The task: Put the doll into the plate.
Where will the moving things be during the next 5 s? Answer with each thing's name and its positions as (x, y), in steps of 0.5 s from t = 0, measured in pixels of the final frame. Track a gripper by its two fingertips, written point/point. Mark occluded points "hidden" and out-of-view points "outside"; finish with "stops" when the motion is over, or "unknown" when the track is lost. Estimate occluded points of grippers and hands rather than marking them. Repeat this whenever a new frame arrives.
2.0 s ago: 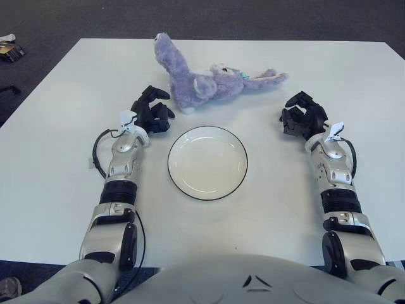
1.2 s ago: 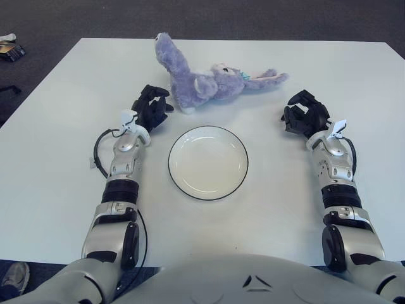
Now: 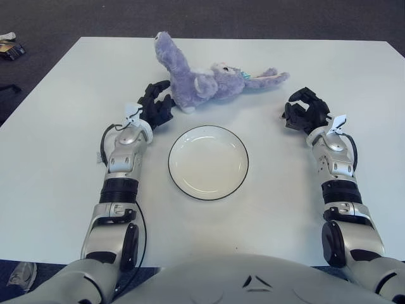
purple plush bunny: (206, 81) (206, 81) (206, 81) (207, 81) (209, 81) (211, 80) (214, 83) (218, 86) stops
left gripper: (168, 95)/(170, 83) (170, 91)/(163, 80) (172, 84)/(163, 77) (171, 77)/(167, 76) (170, 70)/(172, 76) (169, 63)/(177, 75) (175, 67)/(182, 78) (181, 71)/(187, 82) (187, 75)/(189, 82) (193, 82)/(185, 76) (194, 88)/(181, 76)
right gripper: (287, 103)/(289, 101) (286, 103)/(288, 100) (288, 103)/(289, 100) (289, 103)/(290, 101) (289, 104)/(291, 102) (290, 105)/(292, 103) (291, 105)/(292, 103) (292, 106)/(293, 103) (293, 106)/(294, 103) stops

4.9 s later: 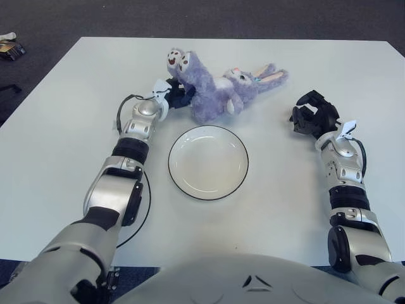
purple plush bunny: (216, 88) (218, 85) (218, 83) (219, 83) (220, 83) (222, 83) (225, 84) (225, 85) (230, 85) stops
left gripper: (194, 87)/(182, 77) (195, 89)/(177, 73) (194, 88)/(169, 70) (192, 86)/(167, 69) (192, 87)/(171, 68) (192, 86)/(175, 67) (195, 86)/(180, 66) (197, 89)/(184, 69) (199, 88)/(190, 71) (202, 89)/(193, 73) (203, 90)/(194, 73)
right gripper: (295, 107)/(296, 105) (295, 107)/(297, 104) (296, 107)/(298, 104) (296, 108)/(297, 105) (290, 112)/(291, 106) (283, 106)/(286, 98) (275, 101)/(279, 86) (275, 97)/(278, 68) (266, 99)/(266, 65) (262, 99)/(258, 63) (259, 106)/(254, 69)

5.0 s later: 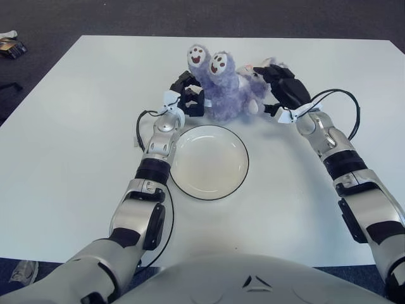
left gripper: (203, 90)/(194, 73) (204, 91)/(195, 75) (204, 91)/(196, 75) (206, 92)/(198, 77) (206, 92)/(198, 78) (206, 93)/(198, 78) (206, 94)/(199, 79) (206, 94)/(199, 79) (206, 94)/(199, 79) (206, 94)/(199, 80) (206, 95)/(201, 82)
right gripper: (259, 106)/(254, 69) (258, 111)/(252, 70) (256, 111)/(251, 68) (255, 110)/(249, 65) (255, 107)/(248, 60) (254, 105)/(247, 56) (252, 104)/(246, 54) (249, 106)/(241, 57) (244, 110)/(235, 65) (243, 109)/(234, 71) (247, 104)/(239, 75)

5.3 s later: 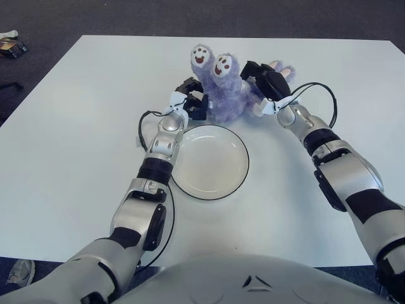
purple plush bunny: (235, 87) (237, 89) (238, 87) (238, 86) (237, 85) (232, 82) (230, 79) (228, 77) (226, 77) (222, 79) (218, 89)
left gripper: (206, 95)/(202, 83) (206, 96)/(204, 86) (195, 93)/(196, 86) (184, 91)/(187, 86) (161, 94)/(165, 89) (156, 91)/(158, 87) (156, 91)/(158, 87) (157, 91)/(158, 87) (159, 91)/(160, 87) (161, 92)/(163, 87) (163, 93)/(164, 88)
right gripper: (249, 101)/(242, 77) (251, 101)/(246, 79) (252, 99)/(246, 78) (252, 98)/(247, 77) (252, 97)/(247, 77) (250, 92)/(243, 72) (249, 89)/(242, 68) (248, 88)/(241, 66) (247, 89)/(239, 66) (245, 91)/(237, 67) (243, 100)/(233, 73)

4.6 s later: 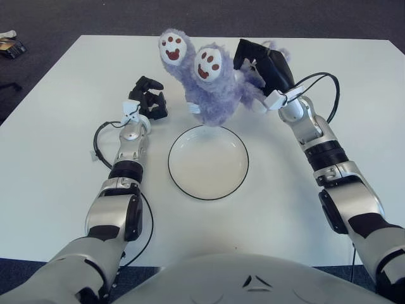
purple plush bunny: (221, 79) (217, 91) (214, 104) (211, 116) (209, 127) (209, 136) (208, 144) (206, 147) (203, 147) (200, 146) (202, 142)
white plate with dark rim: (208, 163) (208, 163) (208, 163) (208, 163) (208, 163) (208, 163) (208, 163) (209, 161) (210, 159) (211, 156) (213, 152)
left gripper: (161, 92)/(163, 87) (163, 94)/(164, 89) (164, 95)/(165, 89) (166, 96)/(167, 89) (167, 96)/(169, 89) (168, 96)/(173, 90) (169, 95)/(176, 91) stops
right gripper: (244, 92)/(236, 68) (243, 102)/(232, 74) (241, 111)/(228, 81) (240, 119)/(226, 90) (239, 127)/(224, 99) (239, 133)/(223, 106) (240, 138)/(222, 112) (241, 142)/(219, 116) (242, 145)/(215, 121) (243, 148)/(211, 125) (247, 143)/(217, 120)

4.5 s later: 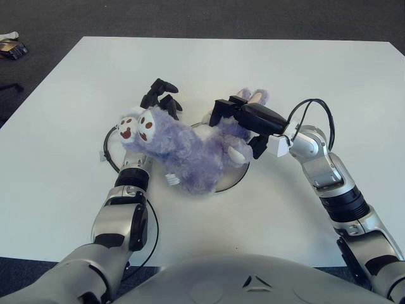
purple plush bunny: (200, 146) (202, 142) (203, 137) stops
white plate with dark rim: (211, 156) (213, 152) (216, 148) (217, 145) stops
right gripper: (243, 148)/(211, 125) (247, 143)/(217, 120) (250, 139)/(222, 115) (254, 134)/(227, 109) (259, 132)/(231, 102) (270, 129)/(237, 99) (273, 114)/(250, 84) (268, 100)/(261, 77) (270, 90)/(270, 78) (278, 90)/(271, 103) (282, 85)/(285, 82)

